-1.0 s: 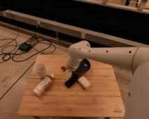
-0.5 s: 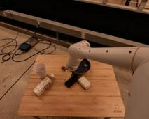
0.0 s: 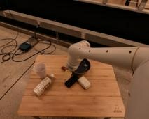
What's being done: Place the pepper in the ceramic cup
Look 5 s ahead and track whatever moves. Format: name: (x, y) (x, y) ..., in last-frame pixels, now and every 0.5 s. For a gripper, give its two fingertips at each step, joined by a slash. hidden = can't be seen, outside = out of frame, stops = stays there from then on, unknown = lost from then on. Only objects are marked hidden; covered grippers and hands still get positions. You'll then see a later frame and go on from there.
robot's right gripper: (64, 82)/(69, 69) (64, 82)/(69, 69) (64, 82)/(69, 69) (64, 82)/(69, 69) (64, 82)/(69, 68) (61, 79)/(65, 66) (60, 78)/(62, 66) (61, 78)/(63, 67) (61, 78)/(64, 67) (62, 78)/(64, 67) (63, 76)/(63, 70)

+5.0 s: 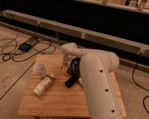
dark red chili pepper: (67, 70) (66, 70) (62, 66) (57, 61) (47, 59) (39, 60) (36, 63) (34, 63) (35, 64) (37, 65) (40, 68)
robot's right gripper: (63, 76)/(63, 70) (63, 73)/(63, 72) (59, 68)/(59, 67) (53, 62)/(53, 62) (42, 60)/(42, 60) (34, 62)/(34, 61) (32, 64)/(32, 64) (29, 64)/(29, 64) (29, 68)/(30, 62) (31, 72)/(32, 59) (33, 71)/(34, 58)

